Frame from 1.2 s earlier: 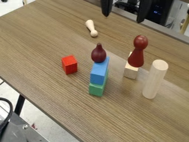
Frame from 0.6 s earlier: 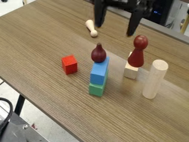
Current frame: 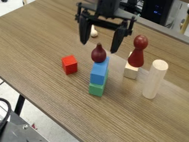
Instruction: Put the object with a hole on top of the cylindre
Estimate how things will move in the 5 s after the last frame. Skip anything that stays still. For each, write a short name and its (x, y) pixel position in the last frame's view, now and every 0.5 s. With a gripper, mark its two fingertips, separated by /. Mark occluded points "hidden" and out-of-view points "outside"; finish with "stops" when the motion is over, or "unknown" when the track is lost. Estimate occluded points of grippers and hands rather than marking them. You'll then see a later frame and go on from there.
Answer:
maroon onion-shaped wooden piece: (99, 54) (99, 54) (99, 54) (99, 54) (102, 49) (114, 37) (136, 34) (152, 40) (157, 49) (158, 56) (161, 58)
black robot gripper: (84, 44)/(113, 53) (79, 51)/(108, 59) (80, 52)/(108, 59) (86, 54)/(108, 60) (93, 51)/(111, 56) (104, 39)/(123, 44) (125, 35)/(145, 41) (140, 40)/(161, 48) (145, 49)/(166, 58) (146, 56)/(167, 64) (149, 58)/(170, 67)

